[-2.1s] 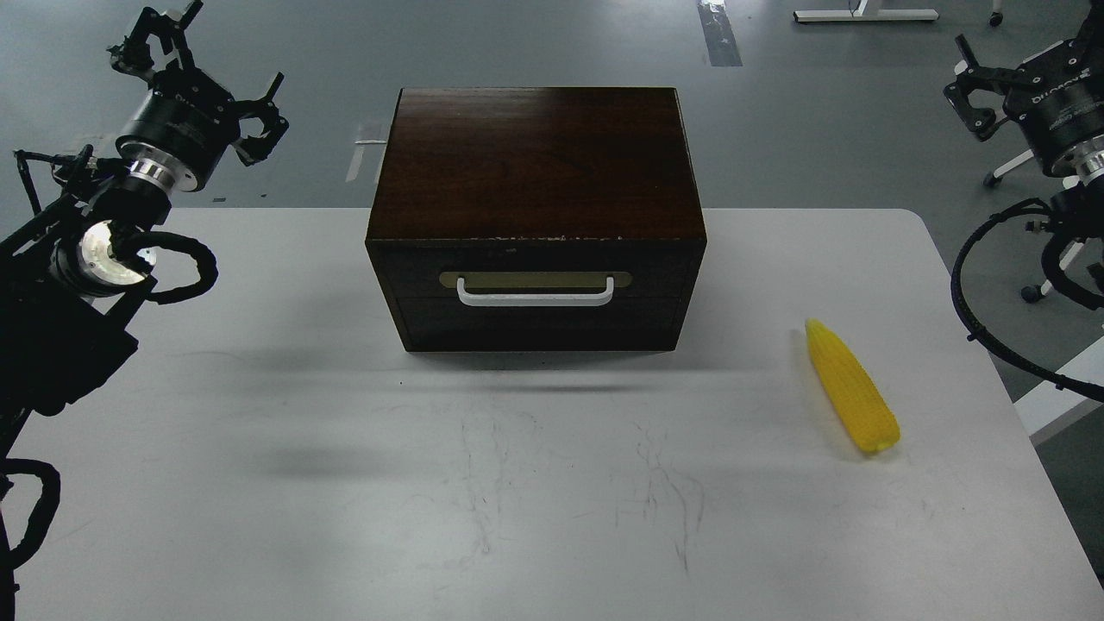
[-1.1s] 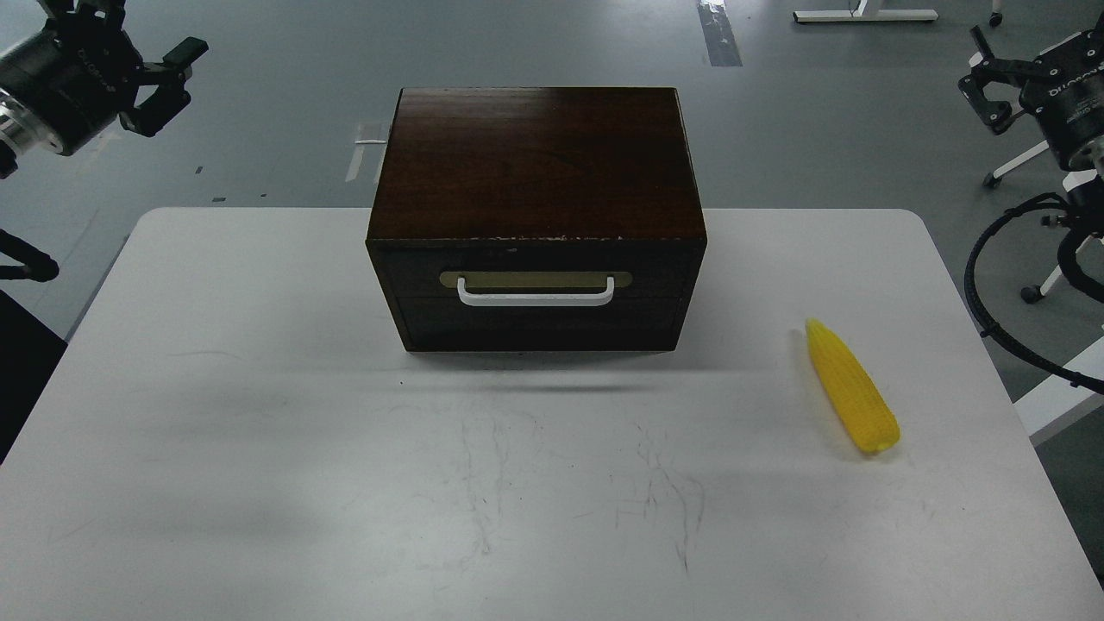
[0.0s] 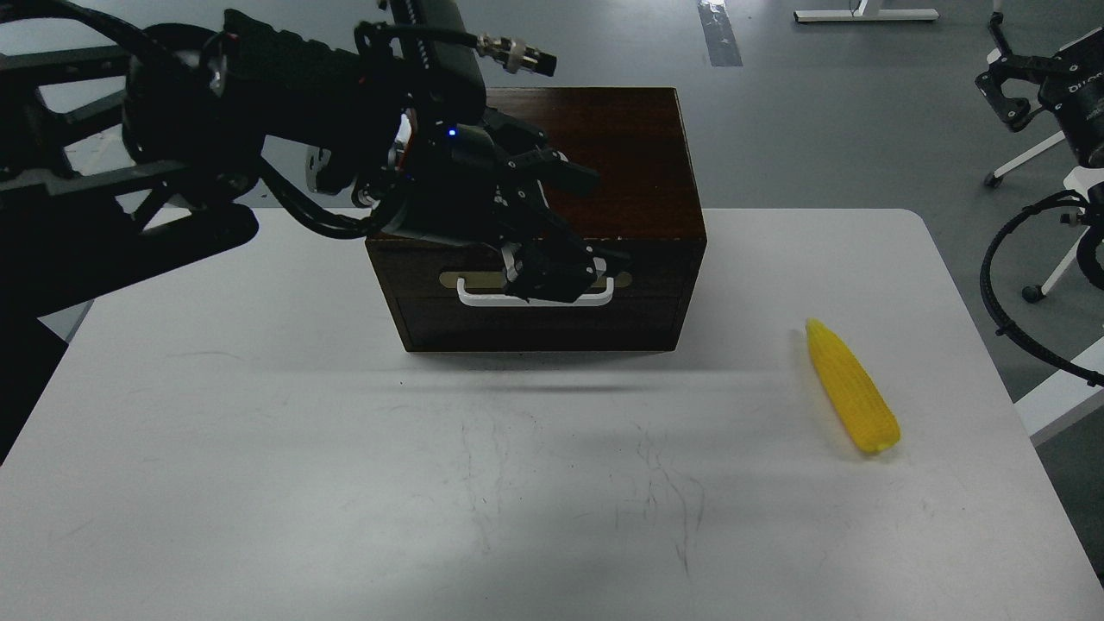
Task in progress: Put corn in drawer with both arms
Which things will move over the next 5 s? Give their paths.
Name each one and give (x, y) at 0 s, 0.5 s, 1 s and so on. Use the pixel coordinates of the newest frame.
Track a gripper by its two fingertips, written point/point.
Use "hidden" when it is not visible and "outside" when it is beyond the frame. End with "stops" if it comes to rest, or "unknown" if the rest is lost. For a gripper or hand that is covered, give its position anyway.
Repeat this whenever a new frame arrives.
robot's left gripper: (623, 266)/(595, 192) (655, 335)/(639, 247) (656, 334)/(638, 249) (610, 330)/(587, 255) (575, 345)/(555, 274) (569, 355)/(549, 287) (561, 345)/(539, 279) (550, 362)/(530, 295) (553, 369)/(534, 302) (542, 377)/(525, 308) (545, 389)/(530, 319)
robot's right gripper: outside/(1002, 22) outside/(1012, 18) outside/(1016, 16) outside/(1017, 15) outside/(1020, 14) outside/(1020, 14) outside/(1021, 15) outside/(1021, 15) outside/(1027, 14) outside/(1038, 12) outside/(1045, 8)

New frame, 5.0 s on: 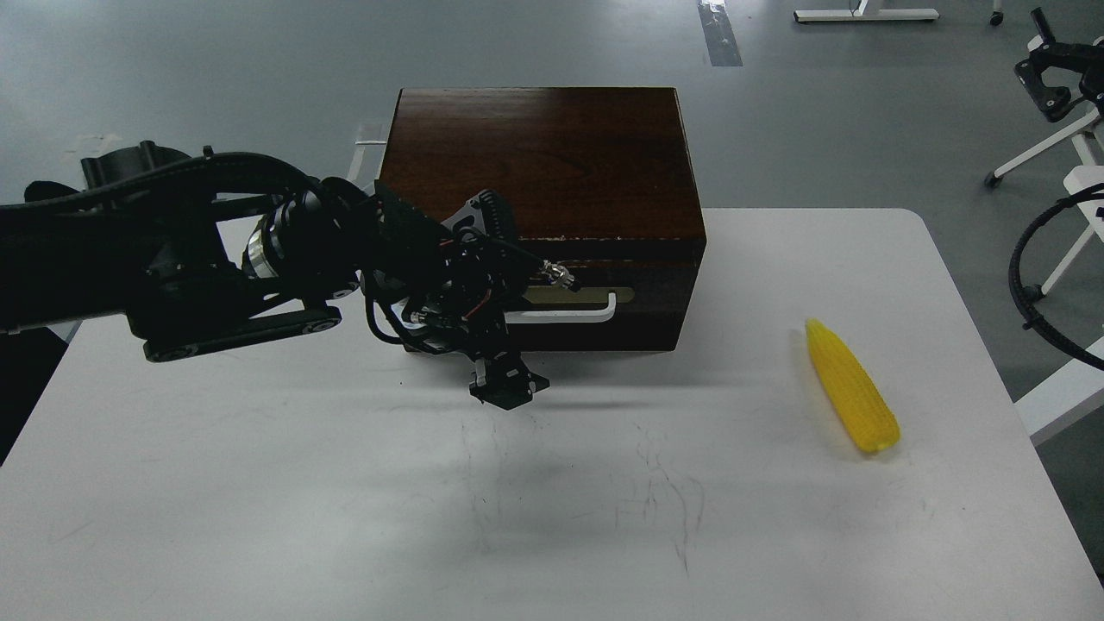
dark wooden drawer with white handle: (536, 288) (538, 293) (536, 302) (536, 312) stops
robot's left gripper: (545, 389)/(530, 319) (549, 403)/(536, 332) (555, 421)/(545, 347) (566, 436)/(558, 358) (577, 429)/(568, 347) (719, 200)/(667, 168) outside outside outside outside outside
robot's right gripper: outside/(1045, 8) outside/(1047, 8) outside/(1048, 9) outside/(1052, 9) outside/(1050, 11) outside outside (975, 88)/(1045, 102) (855, 245)/(915, 242) (833, 312)/(895, 309) (817, 355)/(877, 353)

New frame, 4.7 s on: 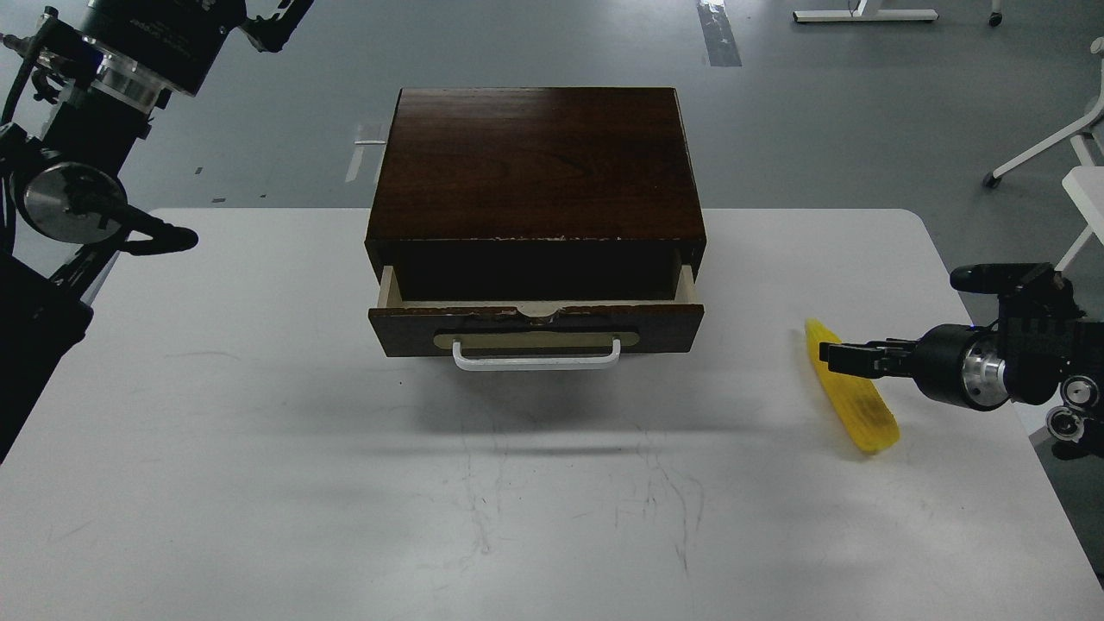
yellow corn cob: (854, 388) (854, 388) (854, 388) (866, 387) (872, 392) (892, 369) (793, 252) (626, 211) (577, 249) (587, 256) (595, 265)
robot's right gripper: (826, 347)/(887, 346) (827, 356)/(889, 353) (826, 365)/(880, 356) (841, 366)/(876, 361) (846, 378)/(874, 374) (875, 365)/(875, 365) (839, 200)/(839, 200) (571, 197)/(571, 197) (561, 247)/(561, 247) (577, 262)/(577, 262) (577, 268)/(577, 268)

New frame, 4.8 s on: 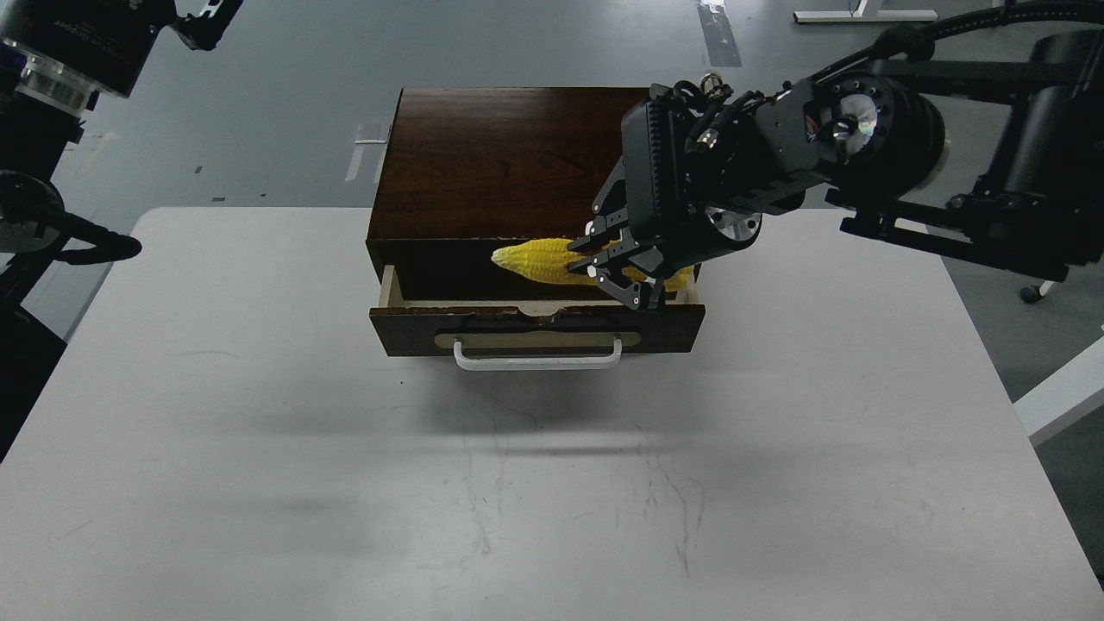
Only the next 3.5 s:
yellow corn cob: (595, 264) (594, 268) (594, 271) (596, 270) (568, 274) (523, 243) (520, 250) (528, 267)
robot's right gripper: (579, 265)/(579, 265) (577, 275)/(577, 265) (579, 287)/(577, 255) (580, 290)/(578, 251) (583, 297)/(581, 242) (542, 256)/(554, 163) outside outside

